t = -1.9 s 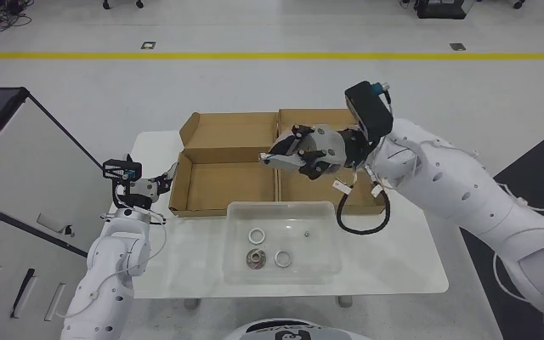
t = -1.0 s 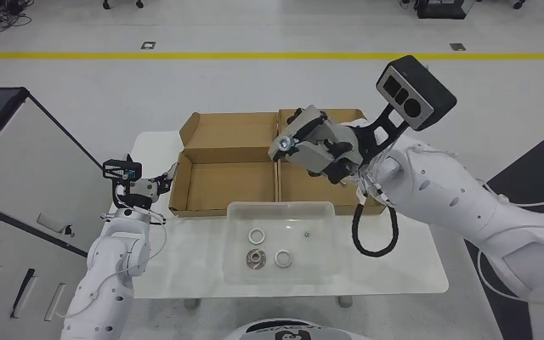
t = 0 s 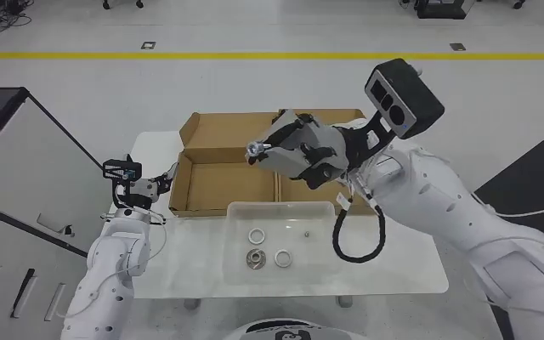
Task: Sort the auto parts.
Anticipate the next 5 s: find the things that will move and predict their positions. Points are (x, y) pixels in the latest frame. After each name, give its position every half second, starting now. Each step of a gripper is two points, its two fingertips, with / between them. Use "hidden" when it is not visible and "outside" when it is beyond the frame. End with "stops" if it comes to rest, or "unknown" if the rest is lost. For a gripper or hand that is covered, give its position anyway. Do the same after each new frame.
silver bolt: (255, 149) (325, 122) (313, 114) (300, 119) (326, 122) (330, 127) (326, 121) (321, 113) (320, 117) (318, 128) (326, 155)
robot's right gripper: (249, 144)/(249, 143) (311, 117)/(311, 116) (305, 109)/(305, 108) (264, 124)/(263, 122) (314, 125)/(313, 124) (314, 125)/(313, 123) (314, 125)/(313, 123) (308, 111)/(307, 110) (328, 114)/(328, 113) (320, 125)/(320, 124) (327, 151)/(327, 150)

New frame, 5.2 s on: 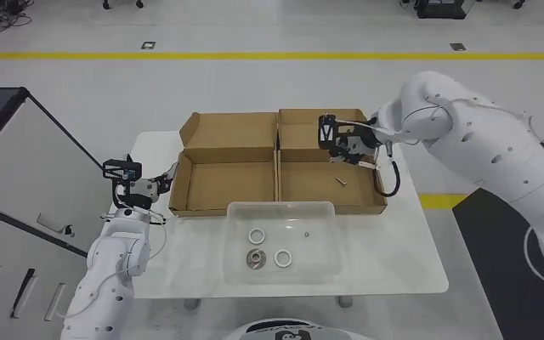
silver bolt: (332, 161) (340, 170) (339, 176) (338, 182) (338, 184) (338, 184) (338, 184) hidden hidden hidden hidden
robot's right gripper: (334, 157)/(334, 156) (345, 169)/(345, 169) (344, 174)/(344, 174) (340, 181)/(340, 181) (339, 185)/(339, 183) (335, 191)/(340, 159) (329, 179)/(334, 138) (326, 196)/(328, 146) (324, 218)/(322, 163) (318, 236)/(311, 180) (319, 252)/(315, 198)

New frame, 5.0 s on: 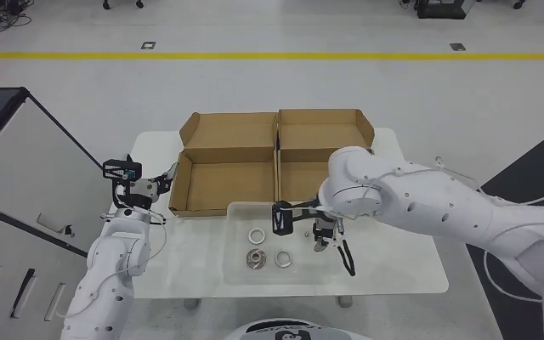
robot's right gripper: (319, 252)/(314, 199) (307, 261)/(305, 211) (306, 262)/(306, 212) (309, 261)/(311, 213) (307, 258)/(309, 223) (307, 251)/(309, 226) (306, 246)/(309, 222) (307, 245)/(310, 222) (307, 244)/(309, 228) (308, 239)/(310, 228) (307, 238)/(308, 229)

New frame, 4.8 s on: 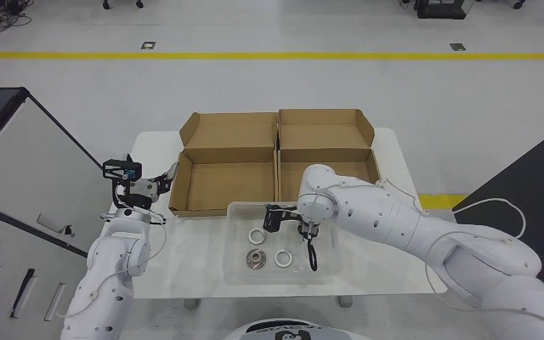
small silver nut: hidden hidden hidden hidden (288, 245) (284, 255) (290, 240) (300, 232) (303, 226) (309, 199) (308, 164)
robot's right gripper: (307, 239)/(309, 229) (306, 240)/(308, 225) (305, 238)/(307, 226) (304, 231)/(304, 231) (288, 241)/(288, 240) (285, 254)/(285, 253) (293, 232)/(293, 231) (299, 227)/(299, 227) (300, 228)/(300, 228) (306, 196)/(306, 195) (295, 157)/(294, 157)

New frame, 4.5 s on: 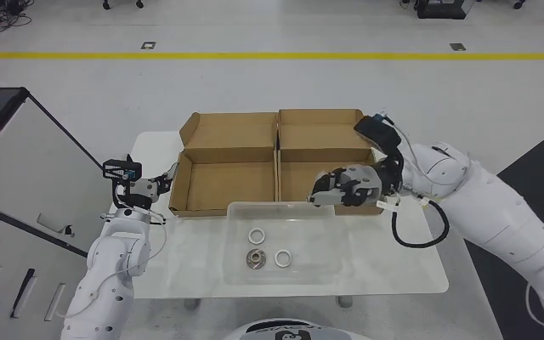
small silver nut: (309, 199) (308, 164) (308, 128) (313, 101) (344, 106) (375, 111) (394, 113) (394, 110) (395, 108) (392, 106) (388, 105)
robot's right gripper: (306, 196)/(306, 195) (295, 157)/(294, 157) (282, 124)/(281, 124) (307, 94)/(306, 94) (321, 98)/(319, 98) (343, 100)/(342, 100) (366, 119)/(364, 119) (311, 117)/(310, 117) (401, 104)/(399, 104) (329, 115)/(327, 115) (372, 107)/(370, 107)

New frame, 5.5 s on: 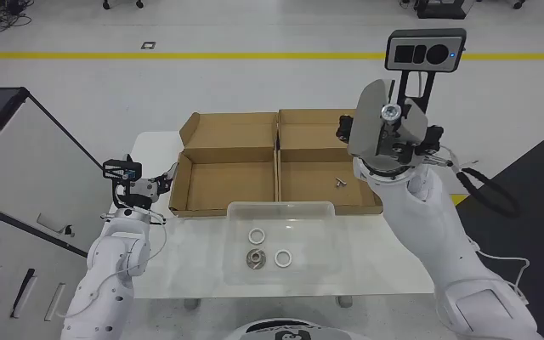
small silver nut: (391, 112) (335, 108) (321, 119) (314, 120) hidden hidden hidden hidden hidden (331, 176) (331, 176)
robot's right gripper: (374, 113)/(372, 113) (324, 108)/(323, 108) (316, 118)/(317, 118) (325, 122)/(325, 122) (345, 149)/(345, 149) (342, 155)/(342, 155) (340, 161)/(340, 161) (330, 173)/(331, 173) (327, 178)/(334, 174) (314, 174)/(343, 160) (298, 159)/(327, 142)

